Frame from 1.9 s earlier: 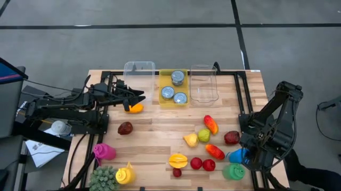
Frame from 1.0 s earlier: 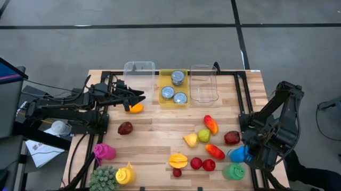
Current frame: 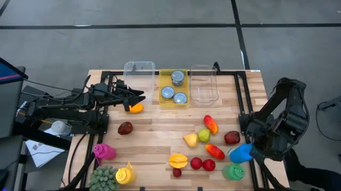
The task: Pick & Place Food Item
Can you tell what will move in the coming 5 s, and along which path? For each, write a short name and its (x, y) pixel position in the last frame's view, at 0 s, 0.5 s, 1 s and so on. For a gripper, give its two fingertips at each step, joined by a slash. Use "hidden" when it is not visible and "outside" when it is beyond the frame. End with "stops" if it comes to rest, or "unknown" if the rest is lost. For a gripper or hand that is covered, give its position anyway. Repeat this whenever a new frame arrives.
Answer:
blue water bottle: (241, 153) (238, 150) (229, 140) (221, 128) (214, 99) (208, 75) (207, 76) (207, 75) (207, 75) stops
robot's right gripper: (254, 148)/(255, 147) (251, 144)/(252, 142) (241, 135)/(242, 134) (233, 125)/(234, 124) (227, 102)/(228, 100) (215, 74)/(216, 73) (212, 73)/(214, 72) (211, 70)/(213, 69) (213, 71)/(214, 70) stops

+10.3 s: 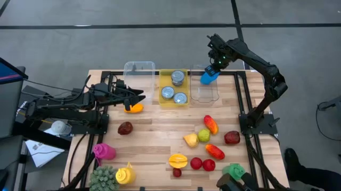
blue water bottle: (209, 76) (202, 83) (198, 87) (198, 88) (198, 88) (198, 88) (198, 88) (199, 88) (200, 88) (201, 88) (202, 87)
robot's left gripper: (144, 91)/(146, 96) (144, 91)/(146, 96) (150, 90)/(151, 95) (141, 82)/(141, 86) (138, 81)/(139, 86) (139, 82)/(140, 88) stops
robot's right gripper: (215, 70)/(217, 69) (211, 68)/(215, 66) (210, 79)/(216, 75) (200, 85)/(205, 80) (198, 92)/(197, 84) (199, 90)/(196, 83) (198, 88)/(195, 80) (200, 89)/(195, 80) (200, 90)/(195, 82) (201, 92)/(196, 84) (200, 93)/(197, 86)

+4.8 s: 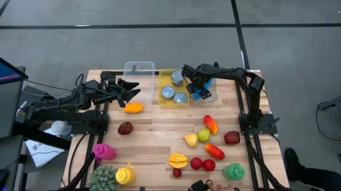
robot's right gripper: (201, 93)/(196, 86) (200, 92)/(197, 86) (195, 88)/(194, 81) (194, 82)/(193, 75) (191, 77)/(192, 70) (183, 84)/(183, 75) (184, 87)/(185, 79) stops

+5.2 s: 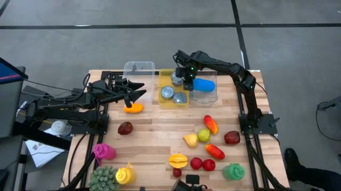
blue water bottle: (201, 84) (202, 82) (200, 72) (198, 73) stops
robot's right gripper: (186, 85)/(186, 81) (184, 77)/(184, 75) (193, 60)/(194, 59) (196, 63)/(197, 62) (194, 62)/(195, 61) (192, 63)/(197, 59) (207, 68)/(212, 62) (224, 114)/(230, 109) (236, 145)/(244, 141) (243, 171)/(252, 167) (242, 172)/(248, 163)

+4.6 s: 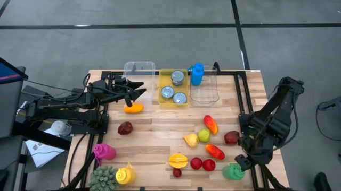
green water bottle: (234, 172) (234, 172) (234, 172) (234, 172) (233, 170) (233, 169) (233, 169) (233, 168) (234, 168) (232, 168) (222, 150)
robot's right gripper: (243, 170)/(251, 166) (242, 175)/(247, 165) (243, 172)/(248, 162) (241, 172)/(245, 162) (241, 175)/(245, 165) (240, 170)/(243, 162) (238, 172)/(242, 162) (239, 170)/(242, 161) (240, 168)/(241, 163) (239, 166)/(240, 164) (233, 150)/(234, 148)

